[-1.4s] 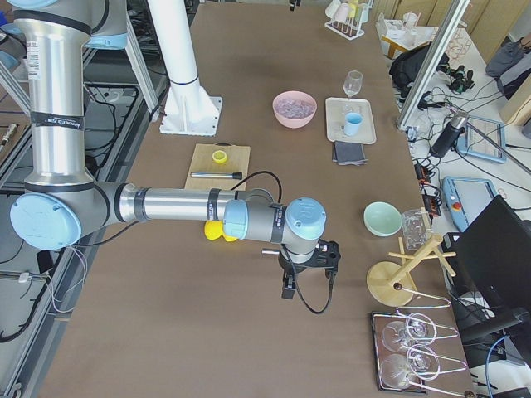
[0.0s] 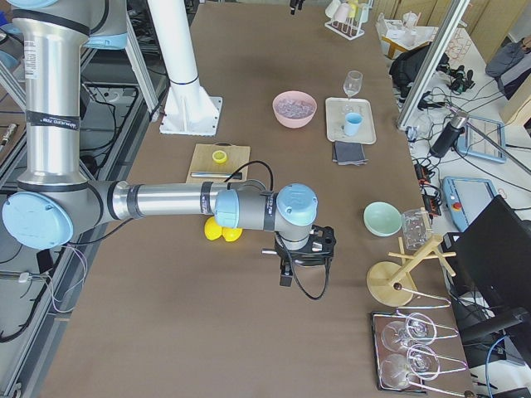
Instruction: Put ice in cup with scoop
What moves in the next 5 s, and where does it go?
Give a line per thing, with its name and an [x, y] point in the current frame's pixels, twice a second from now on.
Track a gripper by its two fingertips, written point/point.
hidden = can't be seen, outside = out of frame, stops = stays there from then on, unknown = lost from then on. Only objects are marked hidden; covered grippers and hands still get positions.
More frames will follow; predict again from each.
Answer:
metal ice scoop: [305, 253] [305, 253] [305, 253] [305, 253] [305, 253] [305, 253] [305, 253] [305, 253] [304, 248] [303, 240] [302, 226]
robot's left gripper: [299, 13]/[292, 17] [301, 11]/[294, 14] [308, 16]/[297, 19] [301, 43]/[286, 43] [292, 62]/[277, 61] [293, 74]/[277, 74] [291, 83]/[274, 83] [295, 89]/[278, 88] [300, 91]/[283, 91] stops
robot's right gripper: [288, 250]/[285, 280] [286, 249]/[283, 278] [282, 245]/[279, 274] [288, 234]/[284, 259] [284, 232]/[278, 256] [280, 240]/[277, 264] [277, 243]/[276, 266] [276, 243]/[275, 262] [273, 249]/[272, 256] [271, 249]/[271, 254] [272, 232]/[273, 237]

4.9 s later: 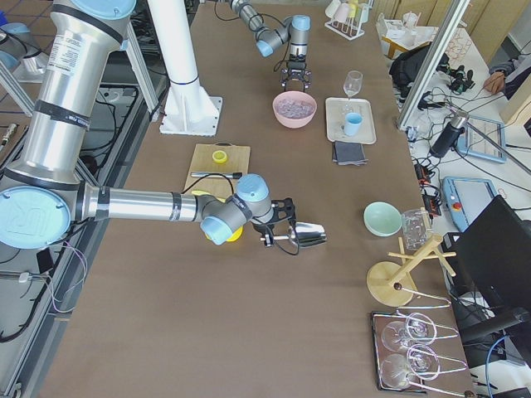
metal ice scoop: [302, 235] [303, 201] [305, 166] [306, 135] [301, 125] [297, 114] [293, 105] [294, 101] [293, 103] [293, 105] [293, 108]
robot's right gripper: [270, 237]/[271, 243] [284, 214]/[286, 218] [295, 185]/[299, 188] [292, 144]/[297, 146] [282, 127]/[288, 128] [283, 115]/[288, 116] [287, 105]/[292, 106] stops

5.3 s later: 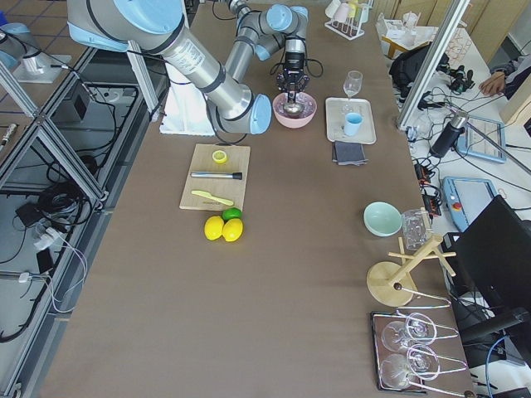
metal ice scoop: [292, 108] [291, 107] [290, 107] [288, 107] [286, 108] [287, 109] [294, 109] [296, 108] [297, 107] [299, 106] [314, 103]
robot's right gripper: [288, 103]/[293, 103] [286, 107]/[291, 107] [286, 111]/[291, 112] [285, 120]/[289, 120] [283, 122]/[288, 122] [282, 126]/[286, 127] [285, 125]/[289, 126] [283, 123]/[288, 124] [282, 121]/[287, 122] [287, 120]/[292, 121] [300, 119]/[305, 121]

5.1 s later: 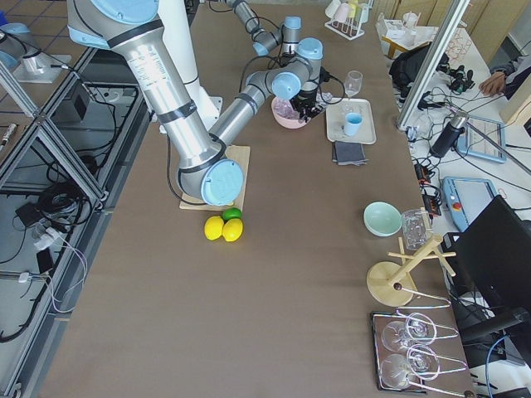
metal ice scoop: [318, 103] [327, 109] [336, 114] [344, 119] [345, 118] [347, 116] [346, 115] [341, 114] [329, 151] [315, 194] [305, 230]
robot's left gripper: [297, 91]/[281, 90] [297, 91]/[281, 90] [297, 91]/[281, 90] [296, 90]/[280, 89] [295, 89]/[279, 88] [294, 89]/[278, 88] [294, 89]/[277, 88] [293, 89]/[277, 87] [293, 88]/[277, 86] [297, 77]/[282, 74] [298, 55]/[282, 53]
robot's right gripper: [306, 119]/[310, 122] [324, 126]/[328, 128] [326, 126]/[330, 129] [325, 125]/[329, 127] [331, 122]/[335, 125] [332, 117]/[336, 119] [331, 117]/[335, 120] [326, 117]/[330, 119] [304, 143]/[307, 147] [277, 193]/[278, 198] [272, 226]/[272, 231]

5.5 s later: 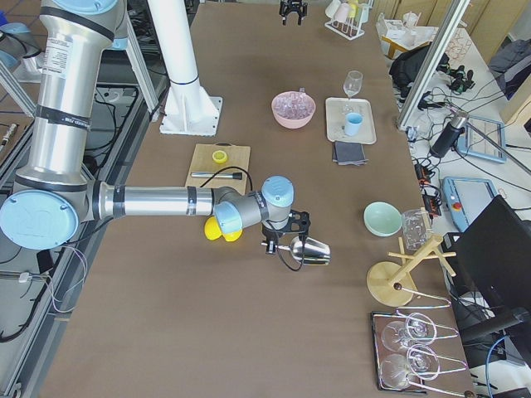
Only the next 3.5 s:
robot's left gripper: [299, 28]/[285, 27] [303, 9]/[292, 11] [299, 3]/[293, 6] outside/[293, 3] outside stops
robot's right gripper: [271, 243]/[271, 249] [272, 250]/[271, 255] [271, 248]/[270, 256] [267, 237]/[266, 257] [260, 238]/[261, 266] [249, 252]/[252, 283] [245, 256]/[248, 286] [245, 256]/[247, 287]

